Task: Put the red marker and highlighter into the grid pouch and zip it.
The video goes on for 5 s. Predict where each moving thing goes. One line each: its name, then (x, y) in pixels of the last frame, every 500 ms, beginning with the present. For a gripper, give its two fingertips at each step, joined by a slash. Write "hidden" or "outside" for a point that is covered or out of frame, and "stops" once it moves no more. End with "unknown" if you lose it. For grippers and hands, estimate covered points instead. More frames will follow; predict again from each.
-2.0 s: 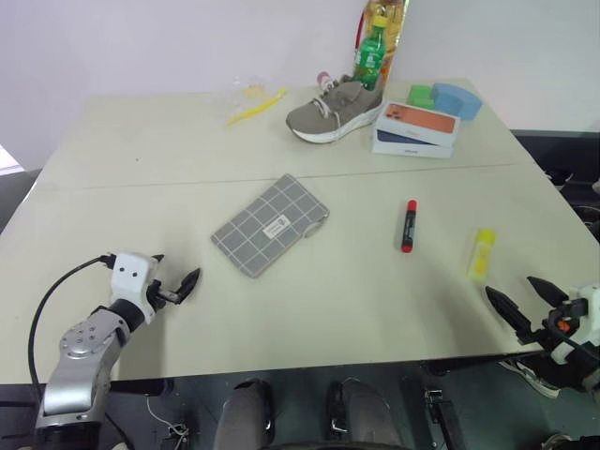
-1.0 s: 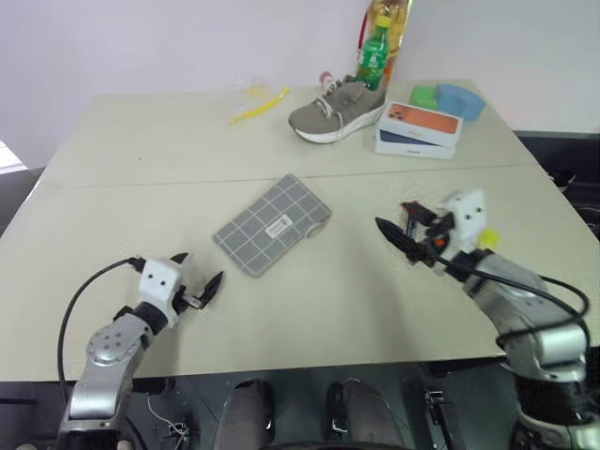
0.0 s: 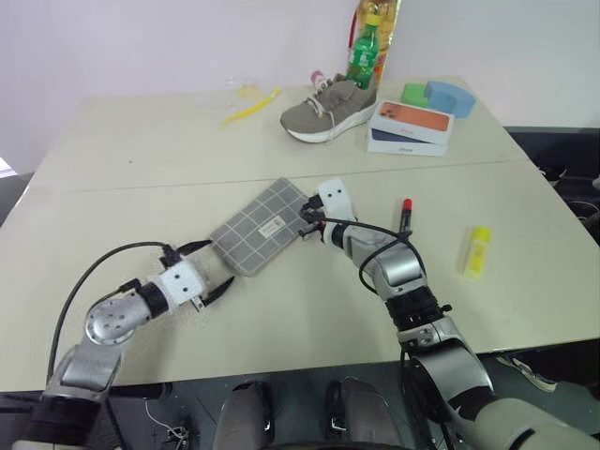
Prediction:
gray grid pouch: (266, 227) (263, 224) (259, 220) (268, 222) (277, 221) (277, 218) (278, 218) (282, 217) (299, 199) (319, 188) (334, 201)
left gripper: (212, 241)/(235, 276) (233, 239)/(243, 265) (247, 241)/(248, 254) (259, 248)/(259, 255) (265, 244)/(265, 252) (259, 239)/(260, 247) (260, 239)/(262, 247) (262, 238)/(264, 246) (292, 232)/(292, 239) (308, 221)/(308, 229) (310, 218)/(311, 226)
right gripper: (300, 215)/(305, 206) (301, 206)/(312, 198) (303, 197)/(322, 189) (327, 210)/(356, 199) (326, 214)/(349, 203) (332, 214)/(345, 210) (322, 211)/(338, 205) (329, 209)/(333, 207) (310, 226)/(314, 223) (312, 236)/(316, 233) (316, 247)/(320, 244)

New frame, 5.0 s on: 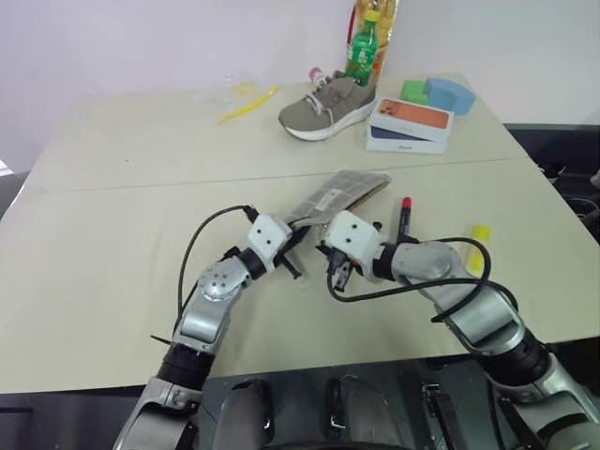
gray grid pouch: (334, 201) (336, 196) (324, 201) (317, 207) (310, 204) (305, 202) (313, 211) (321, 219) (336, 232) (338, 220) (336, 213)
red and black marker: (408, 225) (408, 225) hidden (405, 223) (402, 219) (383, 217) (374, 223) (365, 229) hidden hidden hidden
left gripper: (310, 218)/(311, 226) (313, 211)/(316, 217) (302, 217)/(304, 224) (293, 224)/(297, 232) (288, 221)/(290, 228) (280, 219)/(283, 225) (285, 228)/(289, 234) (290, 237)/(294, 244) (302, 243)/(305, 252) (305, 232)/(308, 240) (309, 231)/(312, 238)
right gripper: (316, 247)/(320, 244) (300, 262)/(314, 240) (367, 238)/(392, 212) (396, 227)/(416, 209) (404, 223)/(411, 218) (395, 225)/(400, 220) (384, 228)/(387, 223) (372, 232)/(373, 226) (348, 245)/(353, 235) (404, 234)/(427, 213) (481, 256)/(506, 233)

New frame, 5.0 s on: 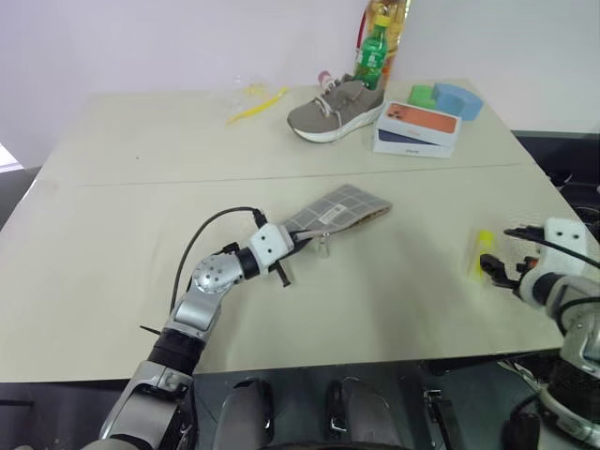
gray grid pouch: (336, 213) (339, 215) (327, 208) (336, 216) (345, 226) (343, 216) (336, 188) (340, 192) (339, 194) (338, 196) (328, 211)
yellow highlighter: (480, 253) (483, 256) (408, 214) (389, 228) (382, 238) (369, 228) hidden hidden hidden hidden hidden
left gripper: (309, 231)/(312, 238) (311, 233)/(314, 240) (301, 224)/(305, 231) (306, 232)/(309, 239) (311, 242)/(315, 250) (312, 230)/(316, 236) (313, 198)/(317, 200) (314, 201)/(318, 203) (312, 204)/(316, 206) (310, 205)/(314, 207) (296, 212)/(300, 215)
right gripper: (481, 256)/(506, 233) (469, 262)/(492, 255) (419, 234)/(425, 226) (404, 241)/(406, 229) (398, 243)/(397, 227) (366, 243)/(376, 207) (335, 225)/(358, 208) (323, 218)/(329, 214) (309, 229)/(327, 218) (320, 223)/(328, 218) (400, 191)/(403, 188)

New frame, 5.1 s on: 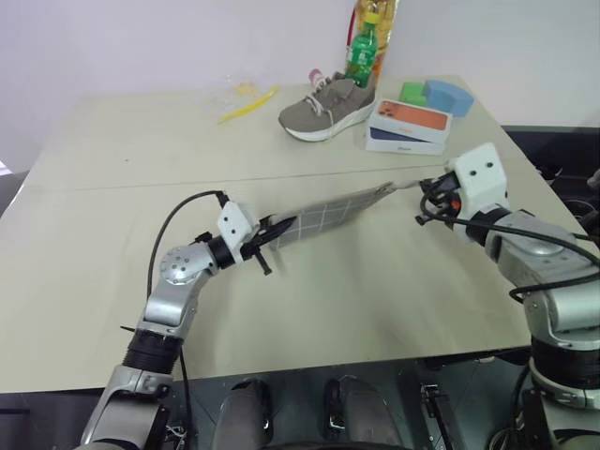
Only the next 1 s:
gray grid pouch: (326, 215) (325, 224) (302, 242)
left gripper: (292, 214)/(297, 217) (285, 231)/(290, 235) (254, 247)/(275, 281)
right gripper: (419, 184)/(422, 180) (424, 203)/(427, 200) (384, 270)/(414, 237)

